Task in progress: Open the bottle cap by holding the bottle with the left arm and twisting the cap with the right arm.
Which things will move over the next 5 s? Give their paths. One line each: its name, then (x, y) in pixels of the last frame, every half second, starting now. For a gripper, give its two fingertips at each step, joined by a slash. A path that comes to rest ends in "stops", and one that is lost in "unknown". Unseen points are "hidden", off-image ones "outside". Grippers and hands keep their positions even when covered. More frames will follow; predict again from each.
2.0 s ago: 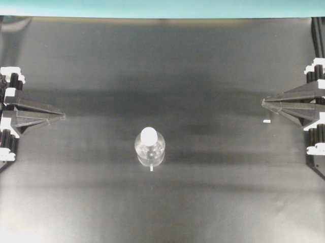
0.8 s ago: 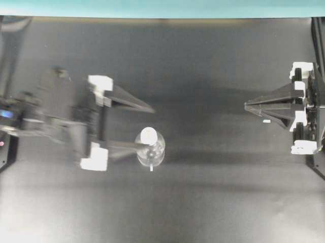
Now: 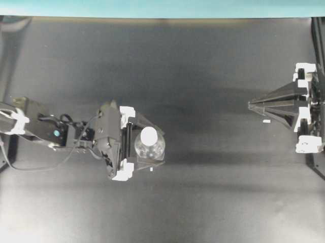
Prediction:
white bottle cap: (149, 136) (143, 132) (144, 133) (145, 134) (145, 134) (145, 134) (145, 134) (146, 134) stops
robot's left gripper: (170, 129)/(168, 162) (165, 136)/(164, 167) (164, 139)/(163, 166) (164, 139)/(163, 166) (164, 140)/(163, 166) stops
robot's right gripper: (254, 107)/(254, 102) (254, 109)/(254, 104) (256, 117)/(256, 113) (234, 137)/(241, 104) (181, 140)/(199, 111) (139, 141)/(164, 117) (137, 142)/(159, 121) (144, 140)/(156, 126) (150, 145)/(151, 126) (158, 144)/(148, 127) (158, 143)/(146, 127)

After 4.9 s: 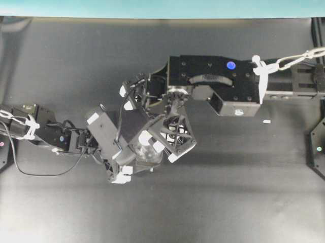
robot's right gripper: (158, 143)/(146, 128) (164, 147)/(150, 126) (166, 149)/(156, 114) (146, 135)/(173, 108) (135, 144)/(163, 120) (138, 145)/(161, 125) (143, 142)/(156, 128) (149, 144)/(150, 125) (154, 144)/(145, 126) (159, 142)/(147, 127) (161, 142)/(149, 127)

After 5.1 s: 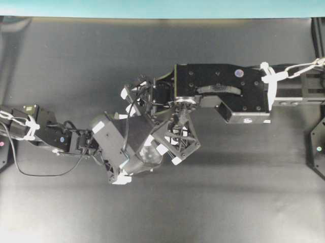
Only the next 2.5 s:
robot's left gripper: (162, 144)/(161, 170) (162, 144)/(161, 170) (162, 144)/(161, 171) (164, 142)/(162, 173) (167, 142)/(165, 173) (168, 142)/(167, 173)
robot's right gripper: (160, 142)/(148, 127) (167, 143)/(149, 111) (183, 149)/(173, 112) (209, 148)/(209, 111) (251, 143)/(250, 107) (267, 144)/(264, 109)

